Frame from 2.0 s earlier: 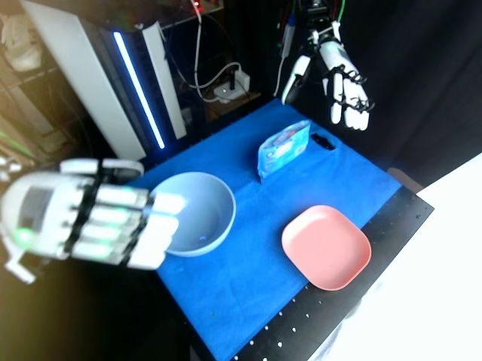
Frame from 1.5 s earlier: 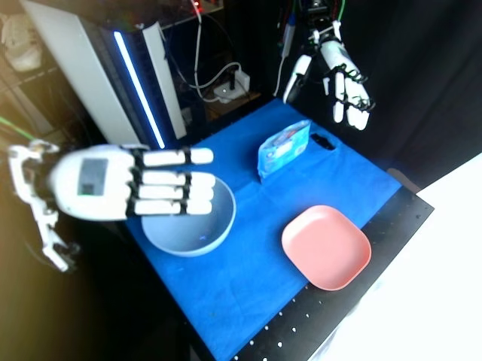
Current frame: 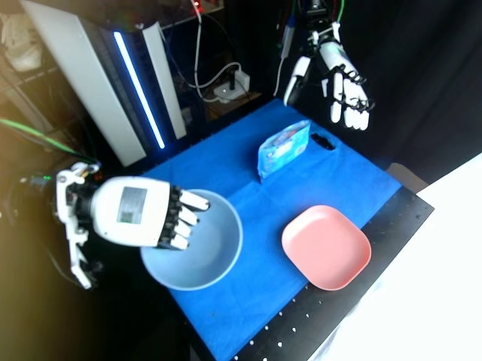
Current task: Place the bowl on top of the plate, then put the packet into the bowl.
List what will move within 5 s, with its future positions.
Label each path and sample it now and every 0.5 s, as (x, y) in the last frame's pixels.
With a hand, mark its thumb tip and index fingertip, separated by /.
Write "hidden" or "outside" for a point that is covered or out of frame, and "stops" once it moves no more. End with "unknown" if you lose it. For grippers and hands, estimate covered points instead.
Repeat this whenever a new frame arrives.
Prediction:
light blue bowl: (192, 239) (198, 237) (215, 233) (280, 214) (308, 233) (318, 262) (321, 267) (325, 271) (327, 273) (326, 266) (326, 266)
pink square plate: (326, 247) (326, 247) (326, 247) (326, 247) (328, 251) hidden hidden hidden (315, 263) stops
left white robot hand: (183, 202)/(209, 205) (191, 197)/(216, 199) (207, 191)/(231, 193) (260, 178)/(279, 183) (296, 199)/(316, 204) (300, 208)/(315, 212) (307, 201)/(325, 207) (314, 194)/(336, 202) (319, 183)/(346, 194) (312, 159)/(359, 172) (278, 141)/(354, 146)

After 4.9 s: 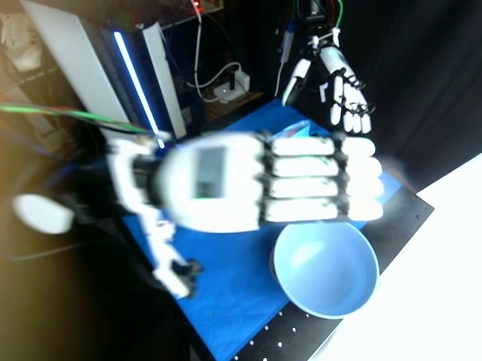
blue plastic packet: (284, 150) (284, 150) (284, 150) (290, 147) (324, 141) (330, 177) (337, 213) (332, 237) (331, 259) stops
left white robot hand: (294, 141)/(374, 147) (216, 141)/(272, 141) (175, 165)/(214, 193) (173, 164)/(210, 195) (175, 174)/(212, 200) (178, 182)/(215, 208) (182, 191)/(218, 217) (185, 190)/(220, 218) (185, 187)/(220, 218) (179, 178)/(212, 218) (114, 190)/(108, 235)
right white robot hand: (285, 105)/(334, 124) (281, 107)/(341, 122) (262, 124)/(296, 149) (278, 135)/(281, 151) (310, 129)/(313, 145) (315, 170)/(318, 187) (319, 211)/(322, 228) (308, 217)/(328, 251) (294, 202)/(356, 268) (310, 134)/(381, 153) (288, 101)/(355, 109)

